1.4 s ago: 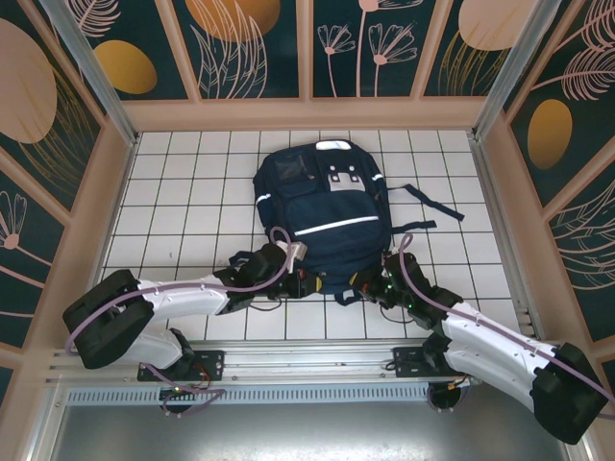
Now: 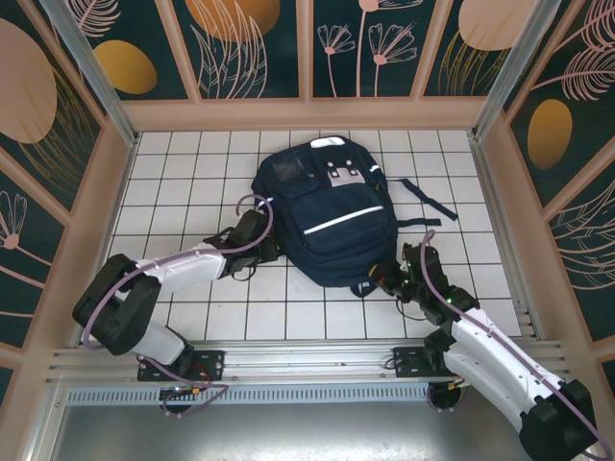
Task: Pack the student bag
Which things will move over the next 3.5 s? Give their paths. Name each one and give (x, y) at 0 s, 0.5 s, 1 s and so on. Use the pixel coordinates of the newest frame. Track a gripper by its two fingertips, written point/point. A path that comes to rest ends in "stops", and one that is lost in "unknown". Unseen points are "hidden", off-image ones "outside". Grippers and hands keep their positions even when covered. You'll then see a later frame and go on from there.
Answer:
navy blue backpack: (328, 211) (321, 217) (318, 227) stops
robot's left gripper: (269, 248)/(270, 248) (243, 231)/(274, 225) (219, 209)/(255, 206) (192, 189)/(229, 188) (159, 235)/(192, 225) (162, 211)/(195, 205) stops
robot's right gripper: (373, 272)/(373, 272) (339, 287)/(339, 287) (318, 300)/(333, 302) (339, 194)/(374, 190) (434, 202)/(468, 213) (421, 218)/(452, 224) (416, 202)/(448, 207) (416, 202)/(448, 208)

